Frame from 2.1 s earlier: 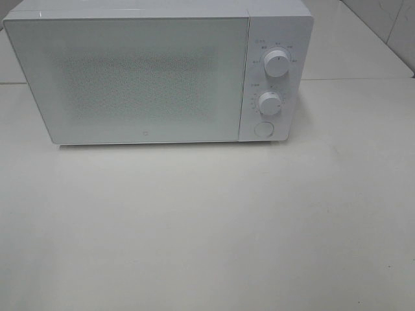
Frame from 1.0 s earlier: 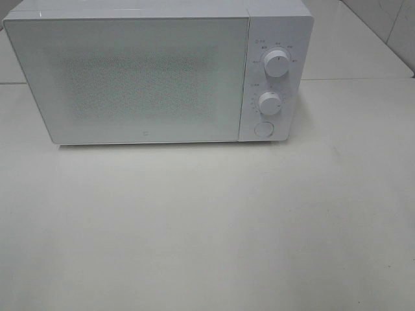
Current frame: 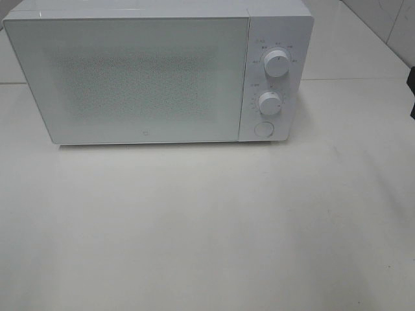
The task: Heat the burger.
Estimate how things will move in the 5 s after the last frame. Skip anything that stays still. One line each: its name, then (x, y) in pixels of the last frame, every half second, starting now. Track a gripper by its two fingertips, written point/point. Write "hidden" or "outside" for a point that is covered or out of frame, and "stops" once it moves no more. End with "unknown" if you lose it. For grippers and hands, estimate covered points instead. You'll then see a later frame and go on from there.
right gripper: (410, 79)/(413, 70) (372, 117)/(376, 108) (309, 131)/(313, 122) (291, 128)/(295, 121) (274, 124)/(278, 120) (268, 131)/(272, 128) (270, 145)/(274, 143) (269, 143)/(273, 142) (270, 127)/(274, 126) (262, 130)/(266, 128) (265, 132)/(268, 130)

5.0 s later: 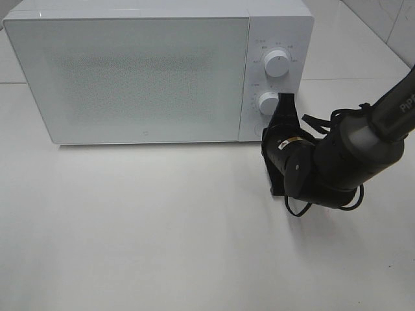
white microwave door: (137, 84) (137, 84) (137, 84) (137, 84) (137, 84) (115, 117) (73, 146) (50, 159) (36, 165) stops
right gripper: (265, 132)/(268, 130) (263, 128)/(267, 126) (259, 128)/(263, 126) (258, 127)/(262, 125) (257, 126)/(261, 124) (256, 127)/(260, 126) (258, 127)/(262, 125) (258, 136)/(262, 134) (259, 148)/(263, 142) (265, 156)/(271, 138) (271, 163)/(279, 133)

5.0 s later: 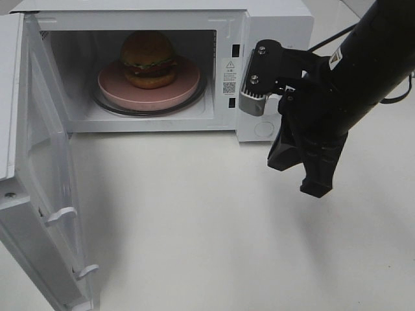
pink plate: (149, 82) (149, 82) (149, 82) (149, 82) (149, 82) (149, 82) (149, 82) (149, 82) (151, 84) (153, 89) (153, 96)
burger: (149, 60) (149, 60) (149, 60) (149, 60) (149, 60) (149, 60) (149, 60) (149, 60) (152, 61) (154, 65) (153, 72)
right gripper: (271, 163)/(279, 133) (264, 154)/(268, 118) (250, 143)/(251, 104) (215, 131)/(216, 97) (187, 131)/(187, 97) (173, 128)/(172, 96) (168, 126)/(167, 95) (167, 119)/(166, 98) (166, 113)/(165, 105) (166, 116)/(165, 109) (169, 124)/(168, 118)

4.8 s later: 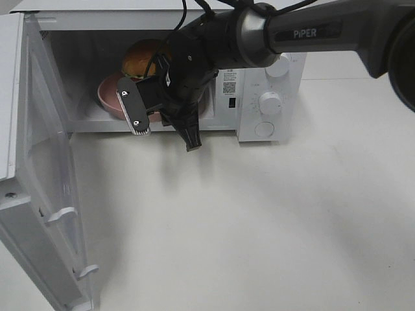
pink plate: (151, 95) (157, 99) (165, 106) (174, 113) (215, 126) (256, 140) (319, 144) (396, 141) hidden hidden hidden
burger: (151, 70) (156, 75) (164, 80) (172, 86) (216, 94) (259, 103) (323, 108) (400, 110) hidden hidden hidden
right gripper: (165, 121)/(165, 115) (174, 128)/(173, 122) (186, 138)/(185, 131) (198, 148)/(196, 141) (246, 171)/(242, 163) (293, 195)/(288, 185) (347, 204)/(343, 193) (404, 202)/(403, 193) outside outside outside

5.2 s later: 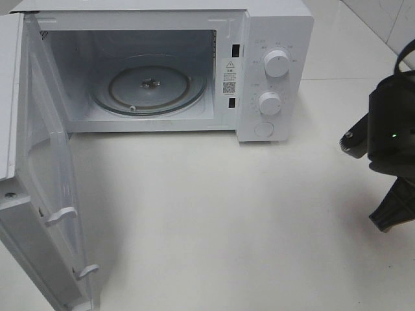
right gripper: outside (405, 211)/(405, 201) (392, 222)/(396, 214) (386, 230)/(396, 217) (370, 224)/(401, 202) (399, 224)/(413, 198) outside outside outside outside outside

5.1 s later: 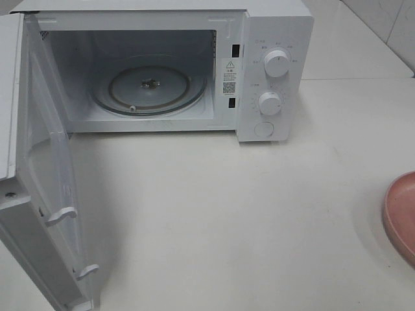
white microwave door: (36, 165) (36, 165) (36, 165) (36, 165) (36, 165) (36, 165) (36, 165) (36, 165) (48, 160) (94, 136) (123, 111)
left gripper: outside outside outside outside outside outside outside outside outside (53, 98)/(56, 109) (92, 82)/(95, 93)

